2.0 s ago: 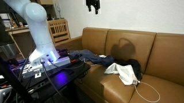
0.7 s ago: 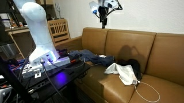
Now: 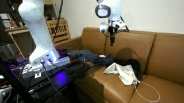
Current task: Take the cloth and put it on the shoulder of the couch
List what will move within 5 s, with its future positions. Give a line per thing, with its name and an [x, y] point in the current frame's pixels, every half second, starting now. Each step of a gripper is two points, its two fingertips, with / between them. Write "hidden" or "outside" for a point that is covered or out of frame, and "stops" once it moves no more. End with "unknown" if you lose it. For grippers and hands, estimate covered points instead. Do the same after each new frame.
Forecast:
white cloth: [123, 73] [123, 73] [123, 73] [123, 73] [123, 73] [123, 73] [123, 73] [124, 73] [123, 72] [119, 66] [111, 52]
gripper: [112, 46]/[111, 40] [113, 44]/[112, 39] [110, 60]/[111, 54] [111, 63]/[112, 58] [112, 65]/[113, 60] [113, 66]/[115, 61] [114, 69]/[116, 65] [115, 68]/[116, 66] [116, 68]/[116, 68] [118, 55]/[118, 55] [109, 42]/[109, 41]

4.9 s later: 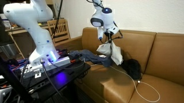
white cloth: [112, 52] [109, 52] [100, 50] [95, 49] [90, 49] [81, 51] [80, 51] [87, 46] [92, 39] [92, 39] [87, 40]
gripper: [110, 43]/[110, 42] [109, 43]/[109, 42] [99, 41]/[99, 41] [90, 40]/[90, 39] [89, 42]/[88, 41] [78, 45]/[77, 44] [77, 44]/[76, 44] [86, 39]/[85, 39] [88, 32]/[87, 32] [89, 31]/[88, 31] [84, 33]/[83, 33]

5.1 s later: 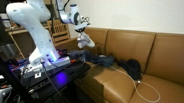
white cloth: [85, 41] [83, 39] [83, 38] [82, 38] [82, 38] [75, 37] [68, 31] [67, 31] [64, 30] [62, 24] [61, 18]
gripper: [82, 33]/[81, 34] [80, 31]/[80, 32] [80, 30]/[79, 31] [80, 30]/[79, 31] [81, 31]/[80, 32] [72, 30]/[71, 30] [64, 23]/[64, 23] [63, 25]/[63, 26] [61, 24]/[61, 25] [58, 13]/[58, 14] [56, 7]/[56, 7]

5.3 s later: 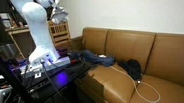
white cloth: [60, 15] [60, 17] [60, 19] [55, 30] [54, 26] [58, 27] [61, 30] [63, 35] [64, 40] [64, 38] [63, 36]
gripper: [56, 7]/[56, 7] [56, 7]/[56, 7] [56, 7]/[56, 8] [52, 23]/[51, 23] [49, 19]/[49, 19] [54, 19]/[54, 19] [55, 20]/[55, 21] [63, 27]/[62, 28] [61, 33]/[61, 34] [61, 29]/[60, 29] [61, 30]/[60, 30]

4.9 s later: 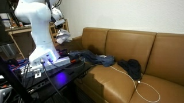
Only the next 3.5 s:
white cloth: [63, 36] [64, 36] [65, 36] [66, 36] [67, 36] [67, 37] stops
gripper: [61, 30]/[60, 30] [61, 30]/[61, 30] [63, 30]/[62, 31] [64, 30]/[64, 30] [64, 32]/[64, 33] [66, 34]/[65, 34] [68, 36]/[64, 36] [74, 34]/[69, 35]

